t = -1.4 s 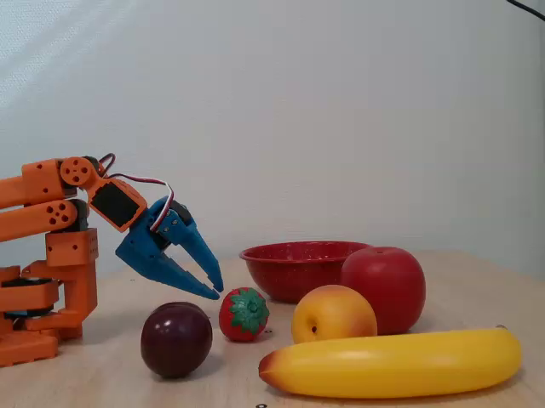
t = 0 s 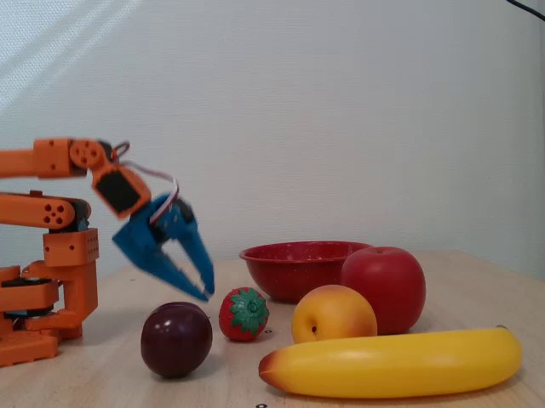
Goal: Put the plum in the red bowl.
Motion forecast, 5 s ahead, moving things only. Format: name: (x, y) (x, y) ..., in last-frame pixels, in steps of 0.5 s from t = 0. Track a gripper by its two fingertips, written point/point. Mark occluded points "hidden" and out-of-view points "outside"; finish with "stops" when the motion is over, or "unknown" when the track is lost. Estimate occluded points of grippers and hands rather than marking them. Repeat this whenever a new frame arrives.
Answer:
dark purple plum: (176, 340) (176, 340) (176, 340) (176, 340) (176, 340) (177, 340) (178, 339) (178, 339) (185, 327) (227, 259) (268, 192)
blue robot gripper: (207, 300)/(212, 293) (231, 223)/(237, 215) (205, 227)/(267, 218) (156, 270)/(239, 256) (119, 313)/(219, 294) (131, 351)/(231, 327) (137, 361)/(235, 337) (139, 367)/(231, 346) (149, 354)/(232, 335) (200, 285)/(265, 263) (251, 217)/(299, 192)

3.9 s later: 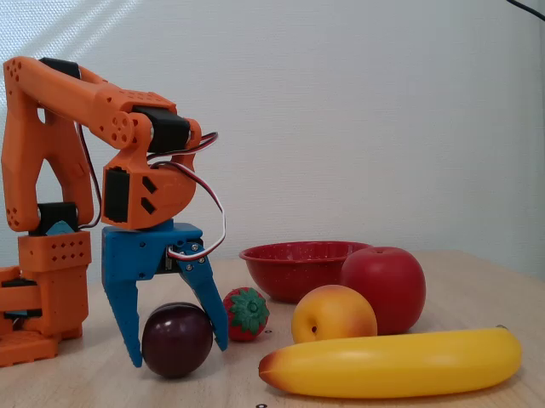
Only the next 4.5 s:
dark purple plum: (177, 340) (218, 273) (260, 206) (293, 165) (295, 229) (324, 267) stops
blue robot gripper: (139, 367)/(225, 349) (190, 299)/(259, 278) (240, 231)/(292, 206) (281, 188)/(319, 163) (280, 247)/(320, 234) (287, 243)/(338, 210) (282, 198)/(306, 182) (257, 189)/(265, 182) (203, 233)/(210, 226) (194, 275)/(199, 267)

